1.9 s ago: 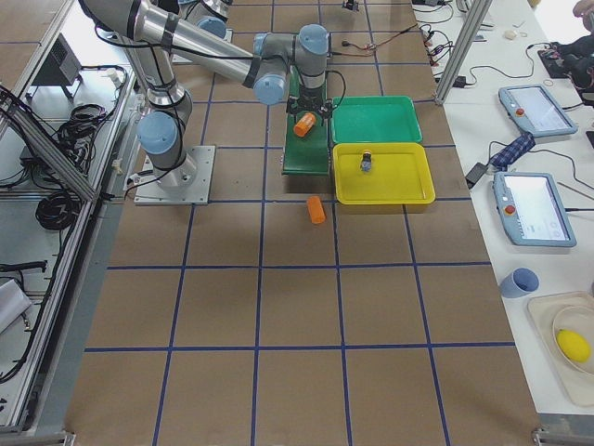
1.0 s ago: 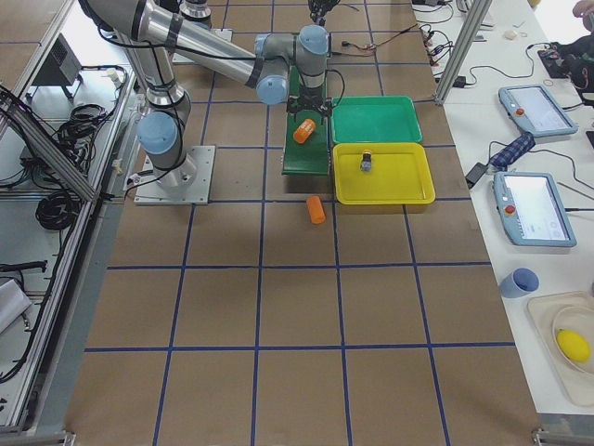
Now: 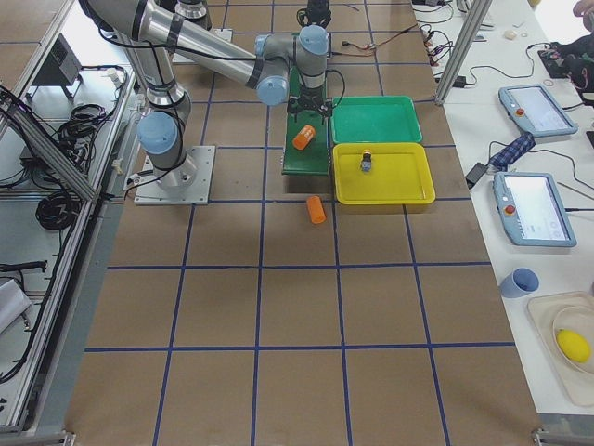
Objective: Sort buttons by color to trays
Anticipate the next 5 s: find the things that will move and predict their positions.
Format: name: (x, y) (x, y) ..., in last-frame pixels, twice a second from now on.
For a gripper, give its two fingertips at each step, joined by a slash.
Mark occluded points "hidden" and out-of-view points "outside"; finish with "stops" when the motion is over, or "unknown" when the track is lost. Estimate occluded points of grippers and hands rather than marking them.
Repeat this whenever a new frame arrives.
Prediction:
orange cylinder: (303, 138) (303, 141) (303, 144) (303, 147) (303, 150) (303, 154) (303, 157) (303, 162) (303, 168) (297, 182) (284, 203)
green push button: hidden hidden (313, 117) (313, 118) (313, 120) (312, 122) (311, 124) (320, 124) (342, 120) (355, 121) (356, 127)
robot's left gripper: (312, 39)/(305, 39) (320, 31)/(302, 33) (320, 20)/(303, 27) (312, 3)/(302, 12) (306, 0)/(303, 11) outside/(306, 6) outside stops
robot's right gripper: (297, 121)/(322, 123) (298, 122)/(322, 124) (299, 123)/(323, 123) (300, 125)/(324, 124) (300, 127)/(323, 126) (299, 126)/(323, 125) (302, 128)/(319, 127) (311, 127)/(319, 126) (339, 121)/(347, 120) (359, 121)/(367, 119) (355, 121)/(371, 119)

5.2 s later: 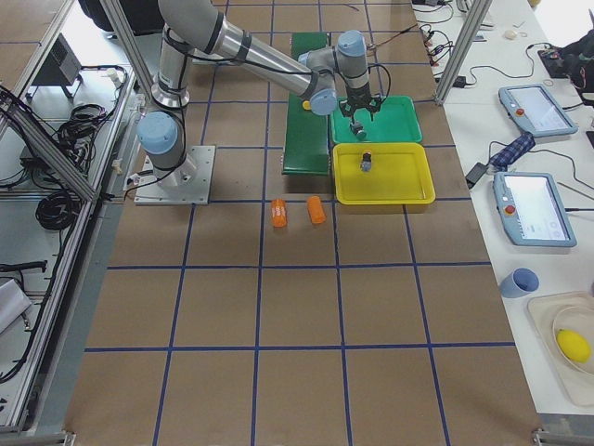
yellow push button: (307, 103) (307, 105) hidden hidden (307, 118) (307, 120) (307, 122) (307, 125) (306, 127) (316, 130) (337, 133)
robot's right gripper: (354, 122)/(371, 119) (339, 126)/(357, 123) (314, 128)/(332, 126) (299, 130)/(316, 130) (296, 129)/(314, 129) (297, 129)/(314, 129) (297, 129)/(314, 129) (297, 128)/(314, 128) (298, 129)/(313, 129) (303, 130)/(311, 129) (329, 131)/(338, 131)

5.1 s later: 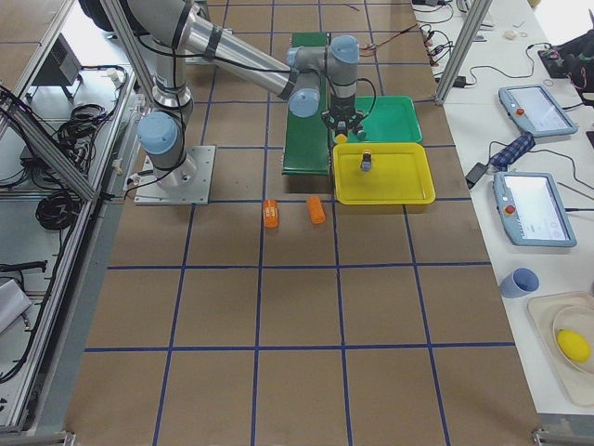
yellow push button: (341, 134) (351, 152) (358, 167) (356, 175) stops
robot's right gripper: (336, 134)/(344, 134) (354, 160)/(363, 160) (356, 168)/(365, 168) (356, 172)/(365, 172) (348, 165)/(371, 164) (327, 140)/(352, 137) (307, 132)/(331, 131) (300, 129)/(323, 129) (298, 129)/(322, 129) (300, 128)/(321, 128) (308, 128)/(317, 128)

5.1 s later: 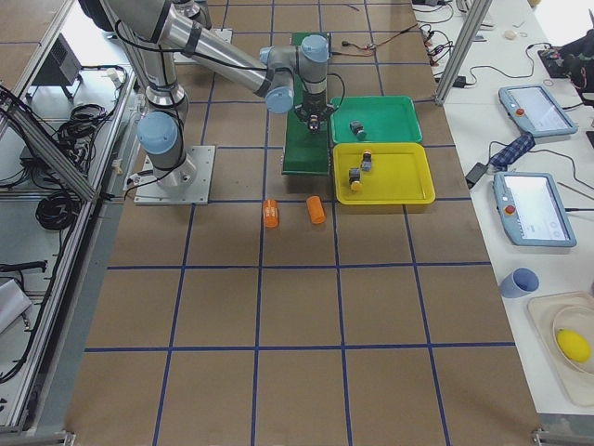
green push button: (314, 122) (333, 110) (352, 100) (353, 107) (355, 113) stops
robot's right gripper: (310, 128)/(318, 127) (338, 119)/(346, 118) (347, 101)/(355, 99) (347, 101)/(356, 99) (344, 101)/(361, 97) (335, 84)/(354, 81) (312, 59)/(332, 57) (308, 56)/(328, 58) (313, 50)/(327, 62) (317, 44)/(321, 61) (317, 44)/(319, 61)

